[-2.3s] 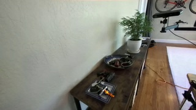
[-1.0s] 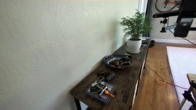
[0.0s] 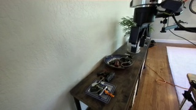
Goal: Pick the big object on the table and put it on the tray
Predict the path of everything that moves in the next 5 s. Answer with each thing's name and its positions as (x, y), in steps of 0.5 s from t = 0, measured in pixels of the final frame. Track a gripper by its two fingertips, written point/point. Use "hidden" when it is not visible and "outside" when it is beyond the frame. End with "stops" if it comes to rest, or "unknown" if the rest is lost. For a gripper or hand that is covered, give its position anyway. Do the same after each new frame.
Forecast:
gripper: (141, 46)/(134, 51) (135, 48)/(127, 54) (135, 49)/(127, 54) (129, 55)/(121, 60) (125, 58)/(116, 63) (123, 61)/(112, 66) (123, 62)/(112, 66) (122, 65)/(111, 69) (120, 68)/(108, 71) (116, 72)/(105, 73) (116, 75)/(104, 75)

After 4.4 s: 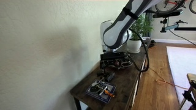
dark gray oblong device: (110, 77) (110, 77) (110, 77) (110, 77) (111, 77) (111, 75) (112, 70) (113, 62) (115, 57) (115, 56) (113, 58)
gripper: (117, 72)/(106, 73) (116, 75)/(104, 75) (116, 77)/(105, 77) (115, 78)/(107, 78) (114, 79)/(109, 79) (114, 78)/(109, 78) (114, 73)/(109, 73) (116, 65)/(111, 65) (118, 60)/(113, 59) (117, 58)/(113, 58) (116, 60)/(112, 59)

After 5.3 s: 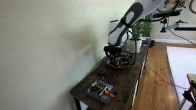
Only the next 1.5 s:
gripper: (114, 60)/(111, 60) (114, 61)/(110, 61) (115, 61)/(108, 60) (115, 58)/(105, 56)

